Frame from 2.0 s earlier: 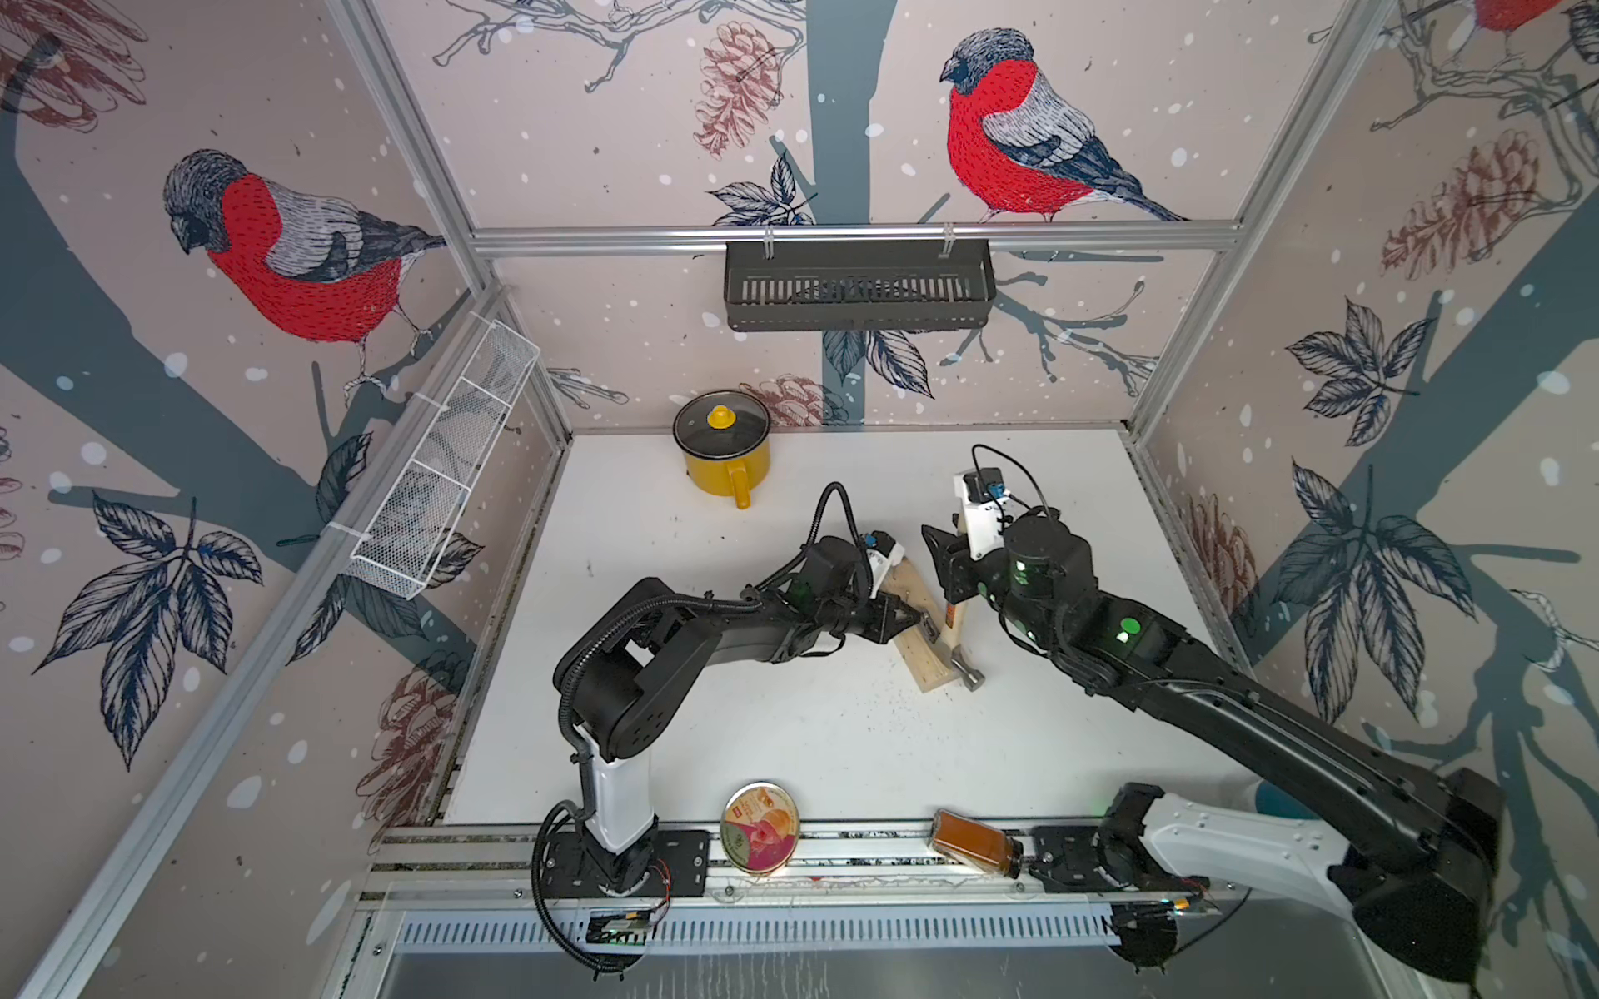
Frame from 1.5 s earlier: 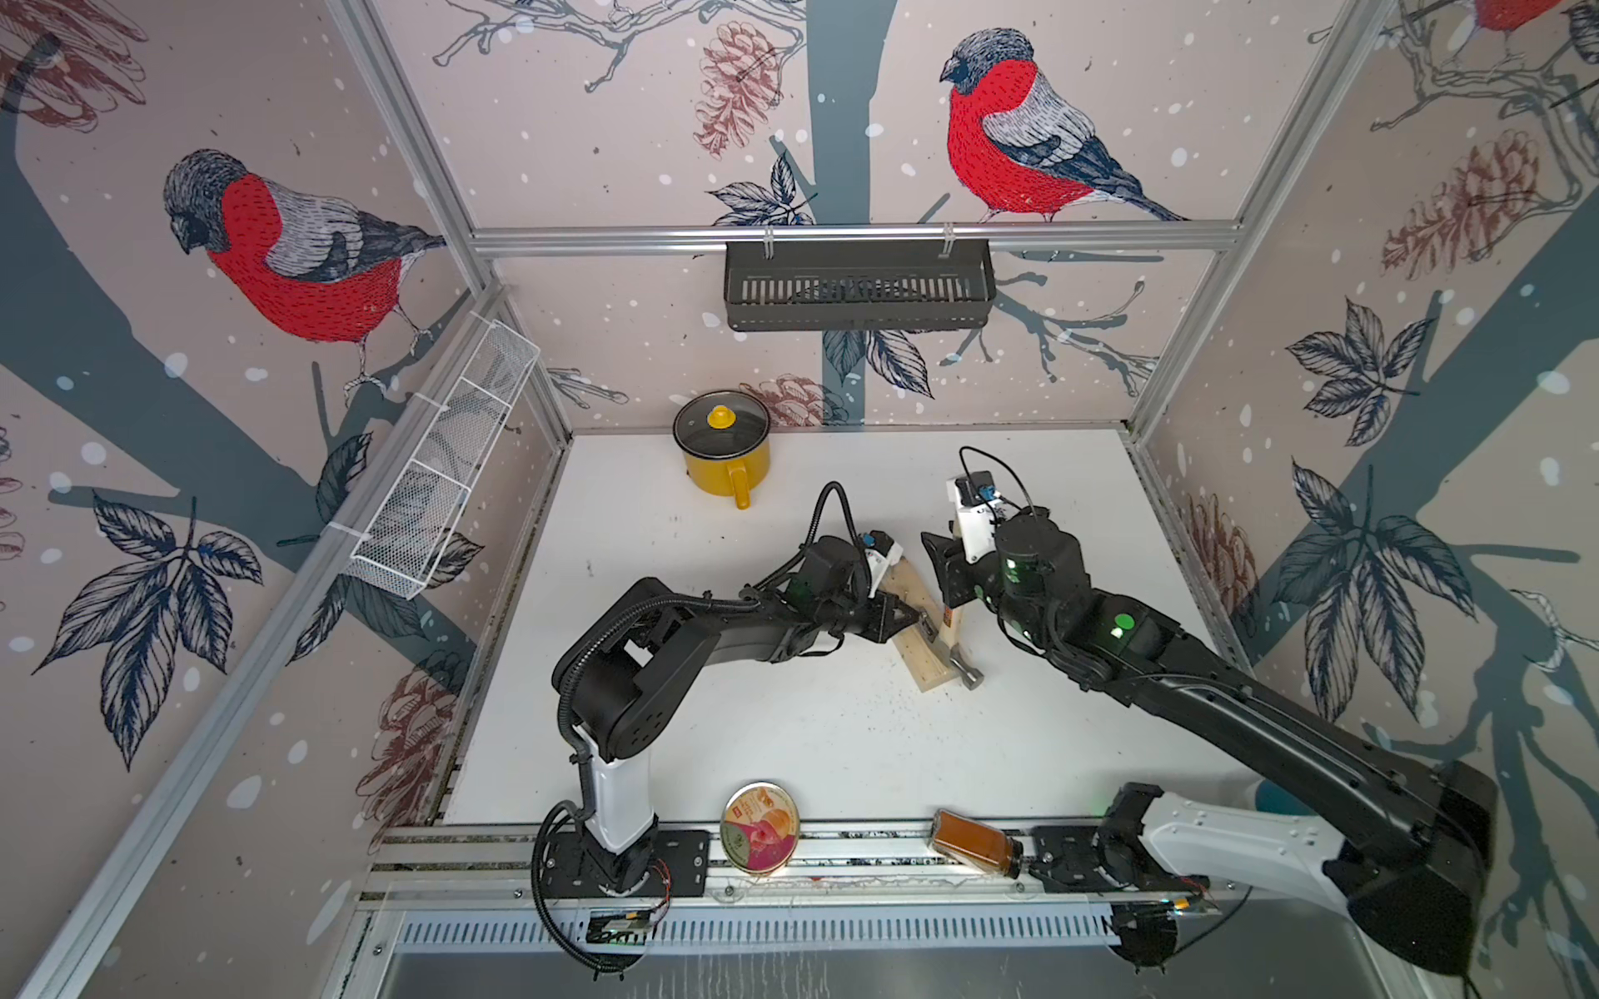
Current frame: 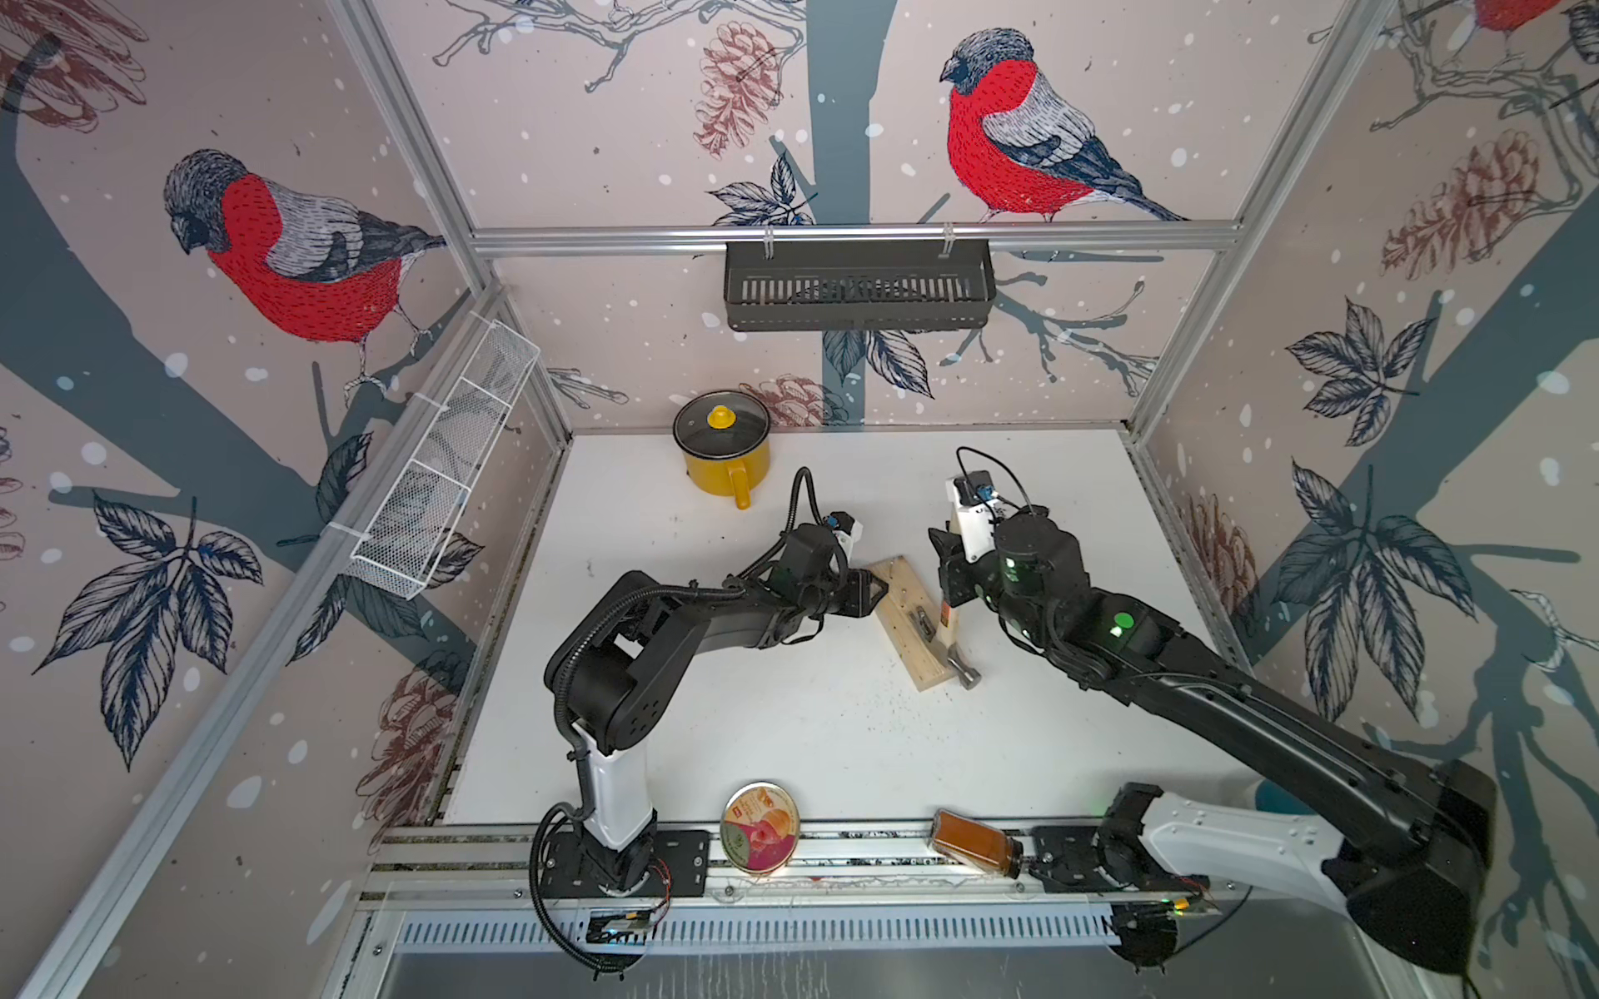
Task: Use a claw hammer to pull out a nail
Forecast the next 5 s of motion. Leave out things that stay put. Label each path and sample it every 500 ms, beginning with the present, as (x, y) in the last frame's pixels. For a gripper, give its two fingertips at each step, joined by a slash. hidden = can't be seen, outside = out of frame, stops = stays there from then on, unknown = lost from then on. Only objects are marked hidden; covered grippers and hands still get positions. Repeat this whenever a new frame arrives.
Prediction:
claw hammer with wooden handle: (947, 614) (944, 614) (942, 612) (947, 617) (949, 622) (951, 624) (952, 626) (955, 628) (958, 631) (964, 636) (969, 640)
robot's right gripper: (930, 534)/(944, 528) (927, 534)/(941, 528) (924, 529)/(938, 523) (937, 534)/(952, 528) (943, 547)/(957, 541) (947, 557)/(961, 550) (952, 562)/(967, 556) (962, 567)/(977, 562) (968, 574)/(983, 569) (979, 584)/(994, 580) (992, 591)/(1006, 588)

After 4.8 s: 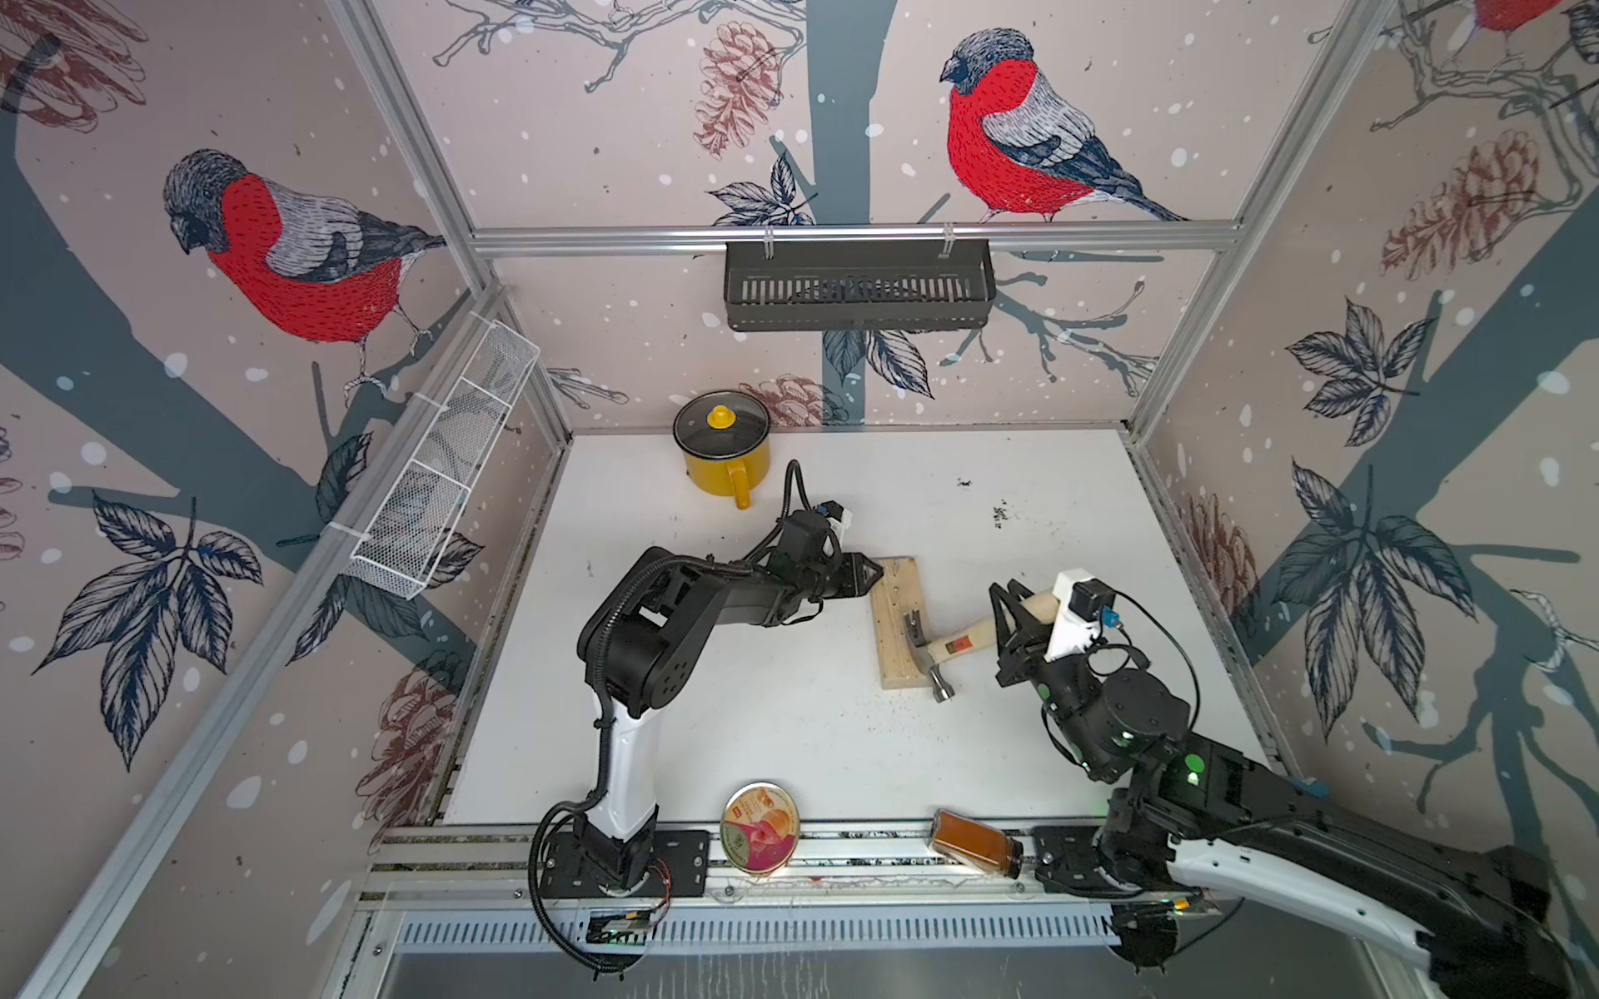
claw hammer with wooden handle: (967, 639) (973, 641) (981, 632) (984, 595) (986, 568) stops
robot's left gripper: (864, 577)/(879, 575) (864, 577)/(879, 575) (865, 577)/(879, 575) (859, 578)/(875, 576) (837, 579)/(859, 577) (835, 569)/(859, 572) (854, 559)/(885, 577) (880, 574)/(907, 600) (899, 590)/(922, 618) (904, 597)/(921, 619) (910, 603)/(918, 613)
robot's right gripper: (990, 590)/(1004, 587) (992, 592)/(1007, 588) (993, 578)/(1009, 574) (1001, 537)/(1019, 533) (1010, 493)/(1027, 491) (1002, 473)/(1018, 470) (1020, 466)/(1034, 466) (1010, 473)/(1022, 473) stops

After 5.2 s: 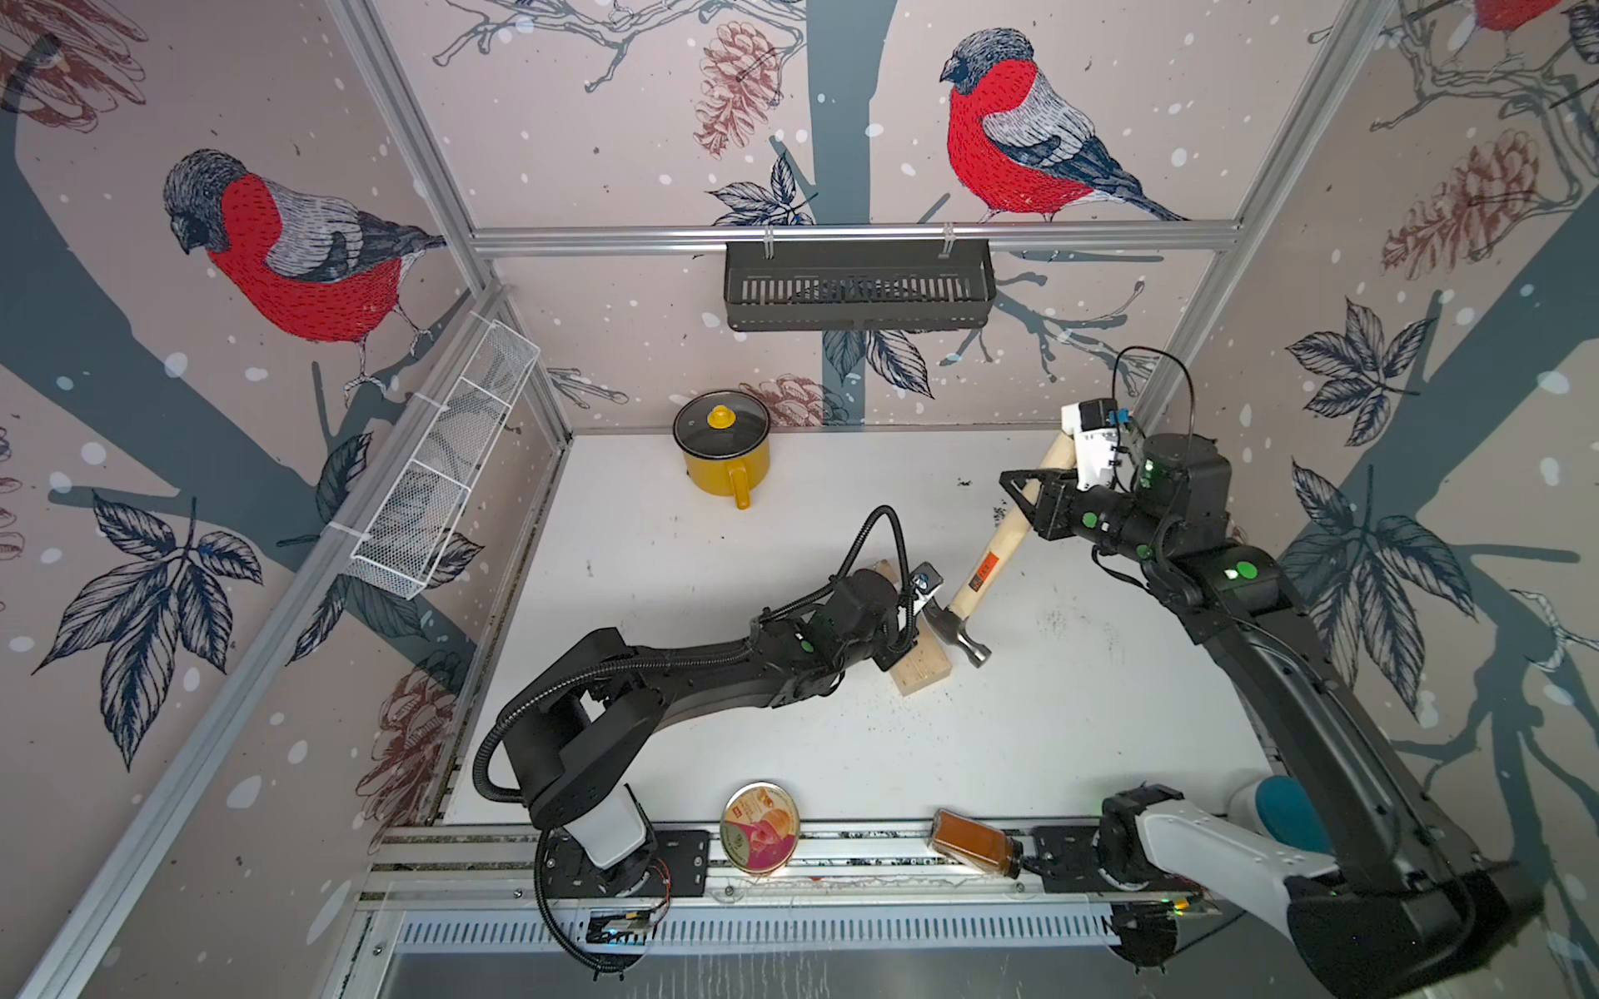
claw hammer with wooden handle: (992, 559) (991, 563) (987, 571) (992, 566) (988, 567) (979, 572) (970, 578) (964, 582) (962, 582) (962, 582) (942, 594)
robot's left gripper: (911, 604)/(917, 612) (913, 606)/(915, 608) (907, 599)/(908, 601) (849, 559)/(851, 560) (804, 558)/(806, 558) (798, 570)/(800, 570) (806, 579)/(808, 580) (810, 578)/(812, 578) (810, 577)/(812, 577) (805, 577)/(815, 579) (802, 566)/(814, 567)
robot's right gripper: (1002, 477)/(1013, 477) (1001, 479)/(1012, 478) (991, 489)/(1002, 488) (1008, 480)/(1020, 480) (995, 483)/(1009, 482) (983, 488)/(997, 486) (962, 502)/(976, 499) (956, 504)/(971, 500) (955, 502)/(970, 498) (955, 503)/(970, 499) (923, 518)/(938, 511)

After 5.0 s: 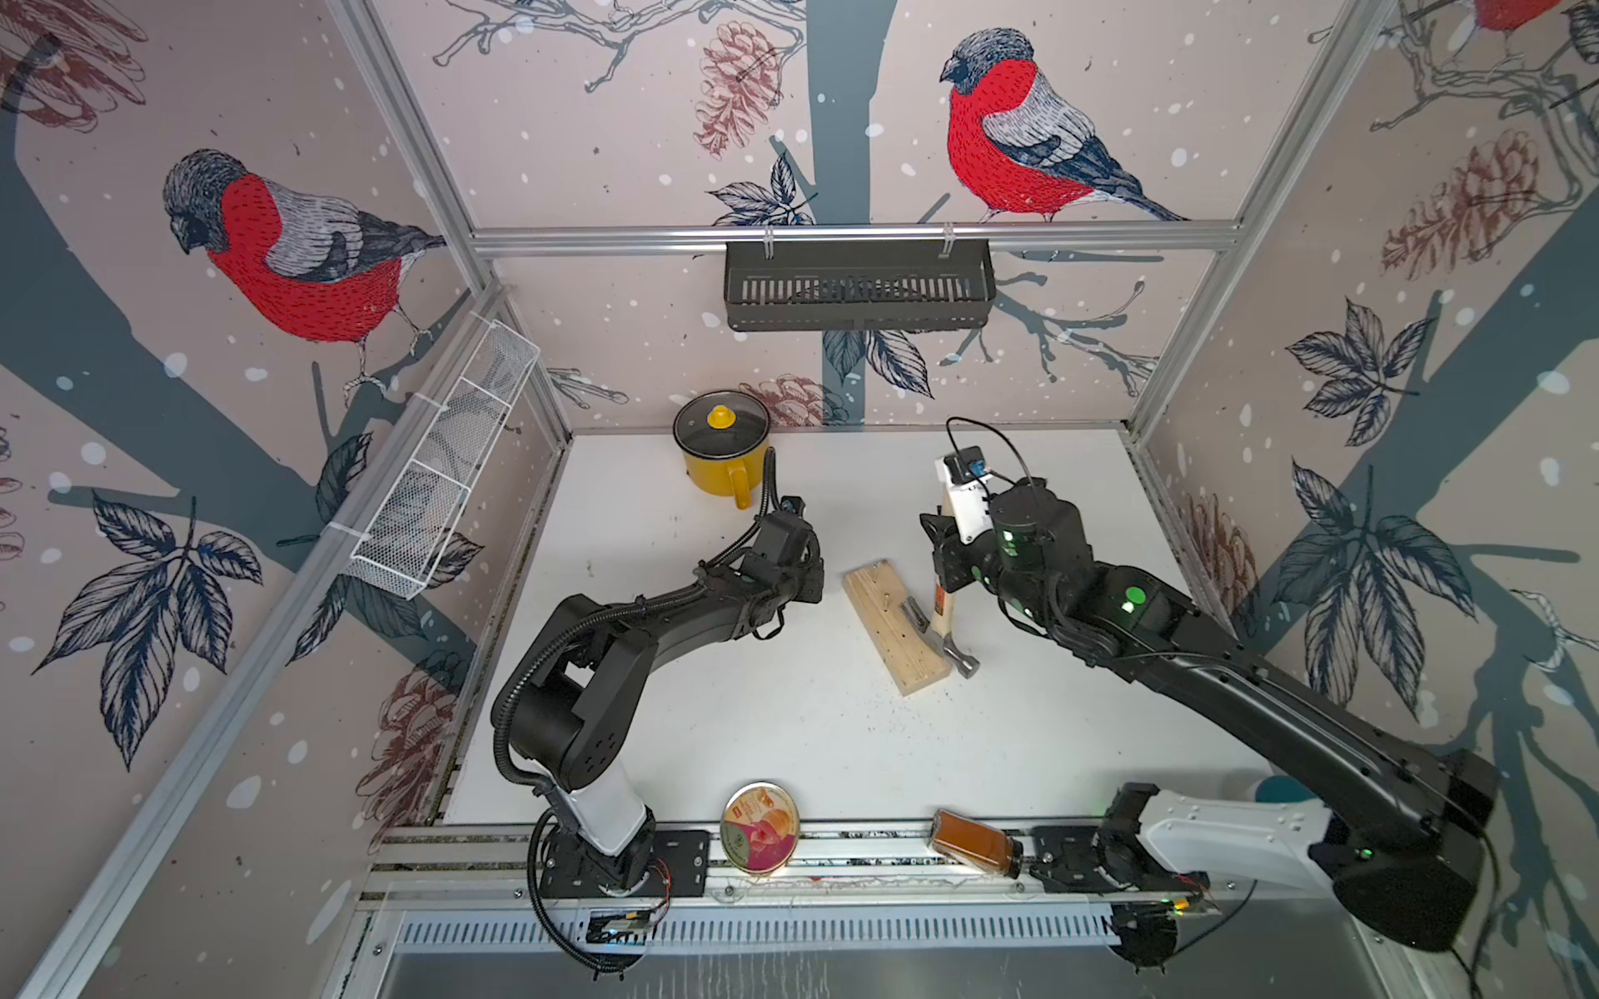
claw hammer with wooden handle: (942, 594) (929, 596) (918, 595) (911, 591) (906, 586) (905, 583) (911, 583) stops
robot's left gripper: (802, 566)/(814, 567) (830, 571)/(855, 575) stops
robot's right gripper: (924, 518)/(938, 511) (901, 522)/(915, 514) (883, 524)/(897, 516) (873, 522)/(887, 514) (864, 513)/(878, 505) (865, 509)/(879, 501) (890, 506)/(904, 500) (904, 508)/(917, 503) (916, 514)/(929, 508) (918, 511)/(932, 506) (907, 504)/(920, 497)

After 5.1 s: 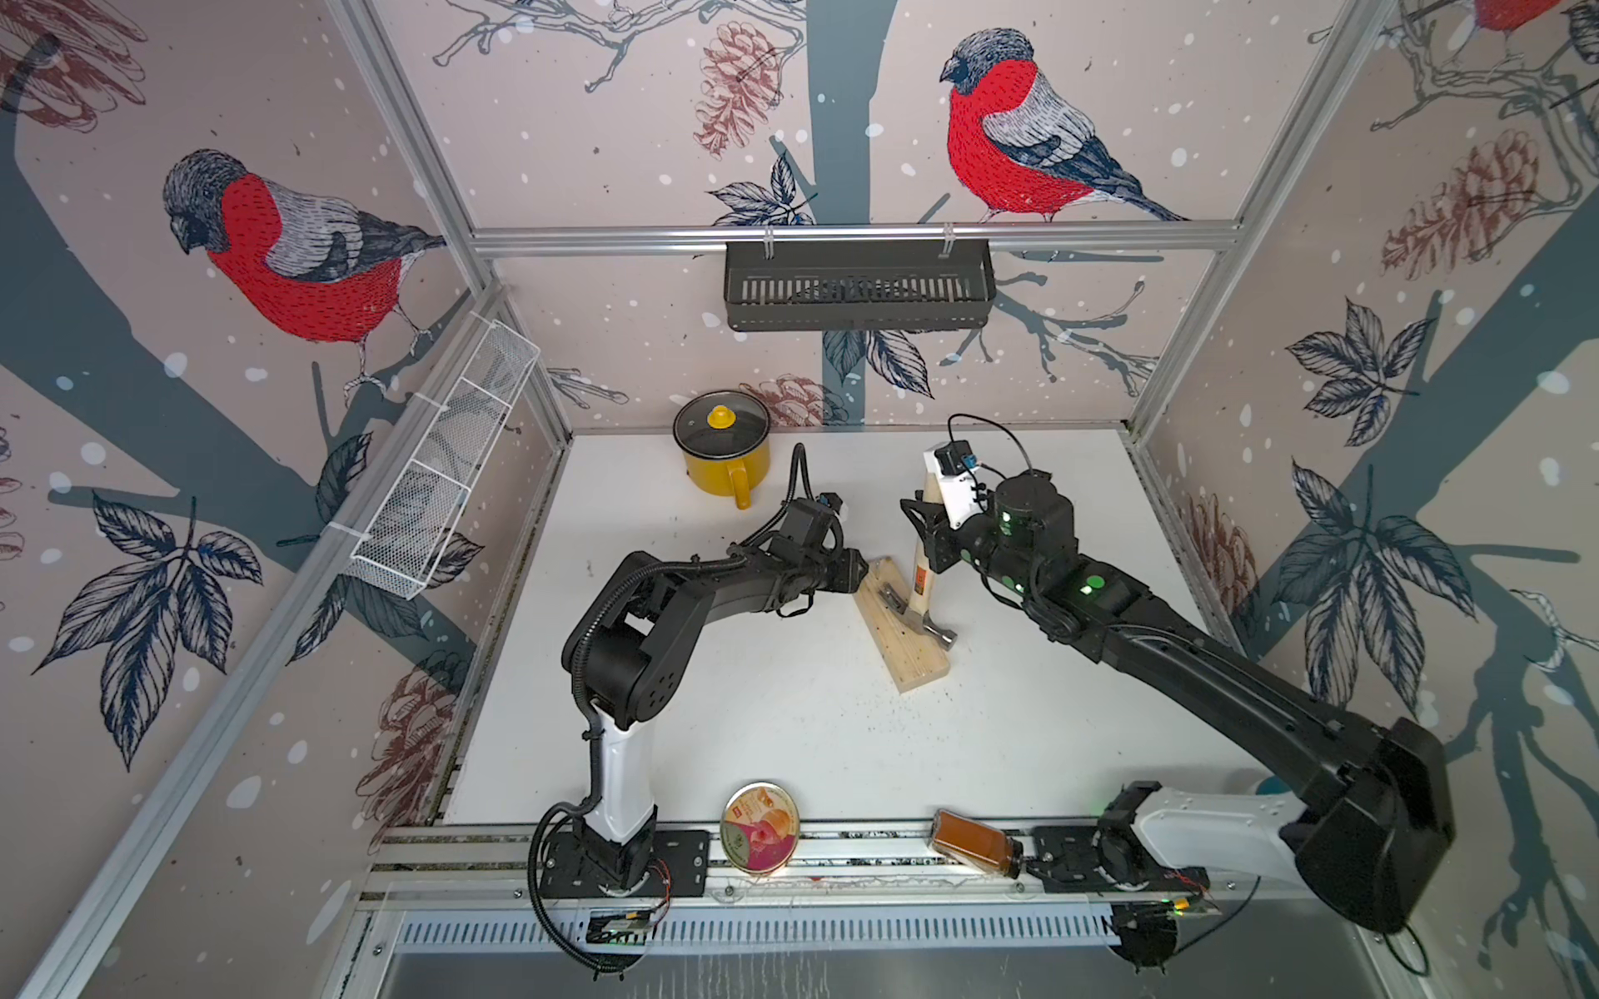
claw hammer with wooden handle: (919, 579) (917, 579) (922, 581) (931, 585) (939, 588) (944, 591) (951, 596) (962, 599) (969, 596) (976, 569) (972, 558)
robot's right gripper: (904, 502)/(916, 495) (894, 506)/(905, 498) (905, 512)/(917, 503) (921, 519)/(932, 511) (933, 526)/(944, 518) (940, 533)/(952, 525) (953, 543)/(965, 535) (974, 545)/(986, 538) (981, 539)/(994, 534) (995, 505)/(1009, 501) (989, 485)/(1003, 482)

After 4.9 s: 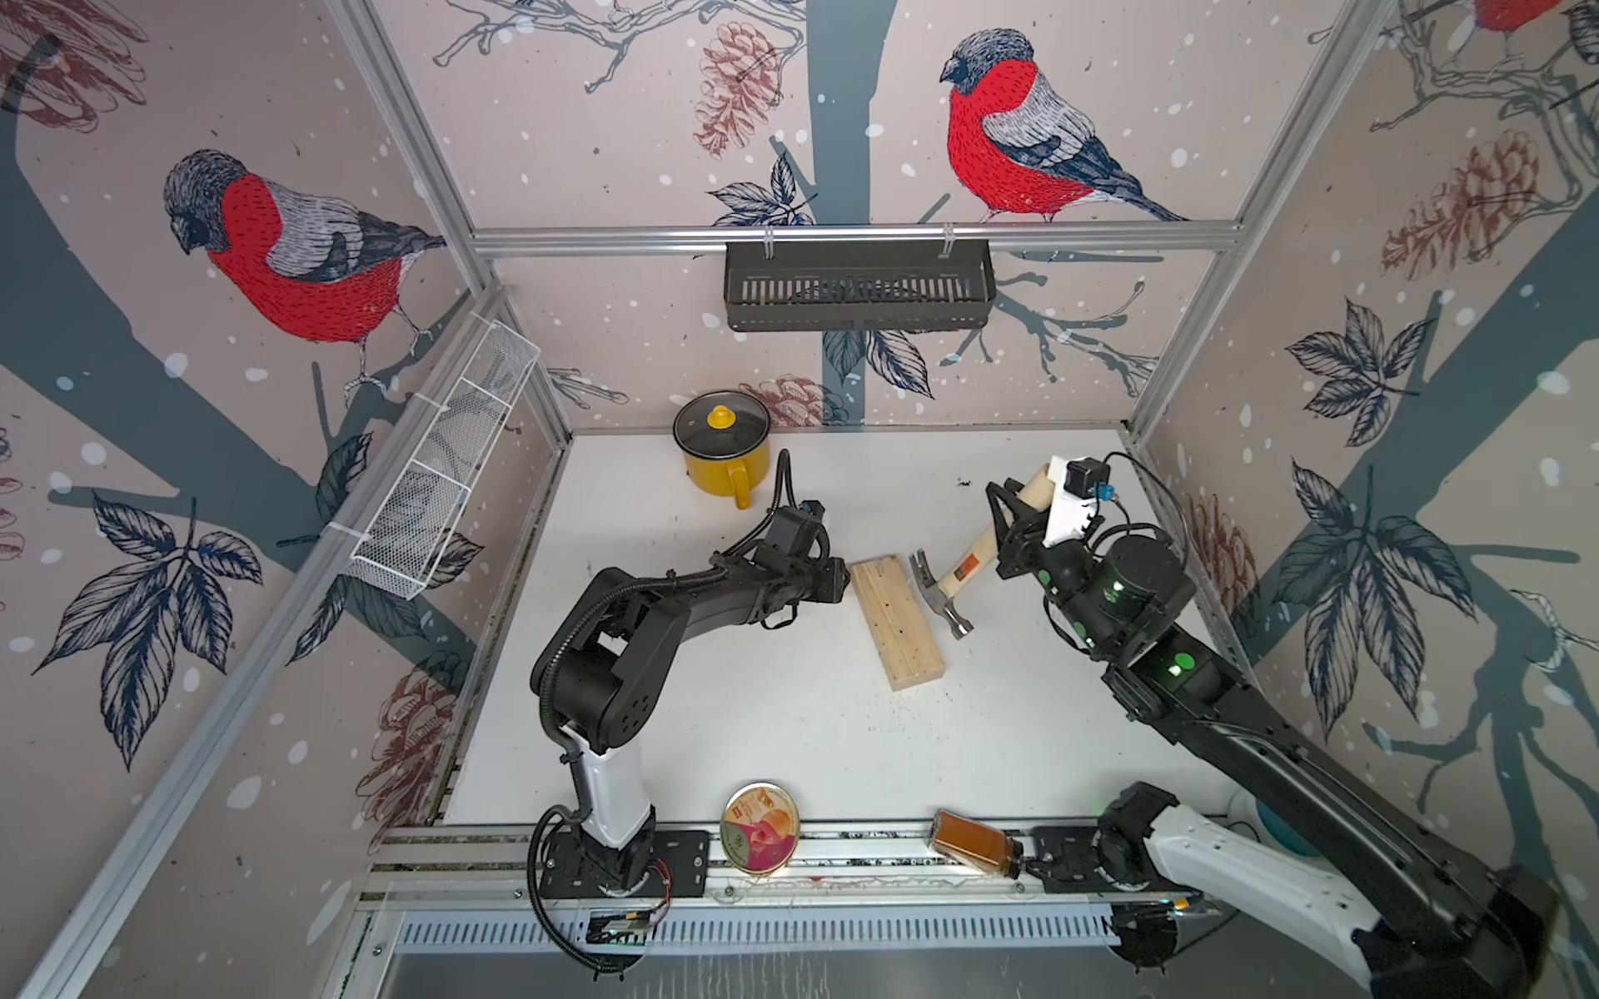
robot's left gripper: (823, 575)/(849, 577) (819, 566)/(853, 571) (836, 559)/(873, 572) (862, 567)/(894, 587) (892, 577)/(917, 600) (904, 587)/(925, 607) (908, 595)/(925, 612) (909, 596)/(922, 609) stops

